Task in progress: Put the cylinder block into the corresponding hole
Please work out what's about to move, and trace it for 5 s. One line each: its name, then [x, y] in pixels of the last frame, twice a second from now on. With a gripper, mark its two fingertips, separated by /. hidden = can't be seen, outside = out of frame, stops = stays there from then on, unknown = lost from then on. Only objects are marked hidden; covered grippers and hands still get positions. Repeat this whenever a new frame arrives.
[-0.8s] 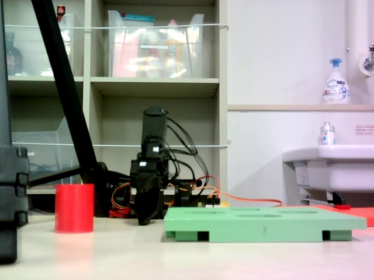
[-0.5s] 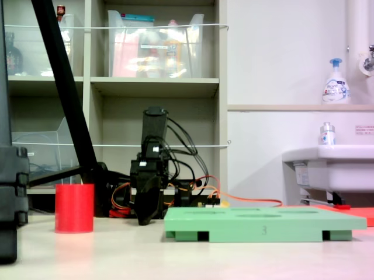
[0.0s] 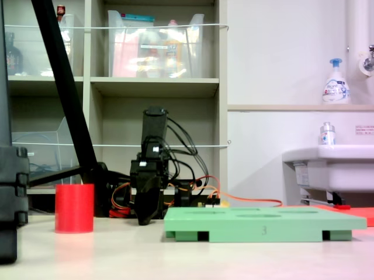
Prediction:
red cylinder block: [74, 208] [74, 208] [74, 208] [74, 208] [72, 208] [70, 209] [85, 170] [184, 133] [257, 160] [279, 180] [291, 194]
black robot gripper: [141, 224]/[145, 224] [141, 224]/[145, 224] [109, 201]/[130, 205] [78, 178]/[116, 187] [63, 180]/[101, 186] [52, 189]/[86, 191] [61, 156]/[98, 154] [162, 121]/[203, 120] [244, 145]/[277, 149] [270, 165]/[295, 166] [284, 180]/[303, 177]

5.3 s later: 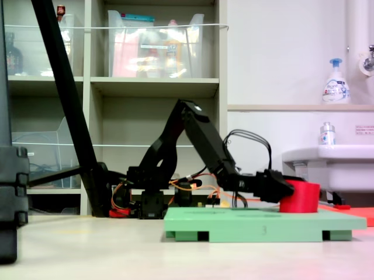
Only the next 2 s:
black robot gripper: [293, 190]/[308, 184] [255, 157]/[279, 151] [201, 104]/[205, 103] [136, 138]/[140, 138] [139, 199]/[143, 199]

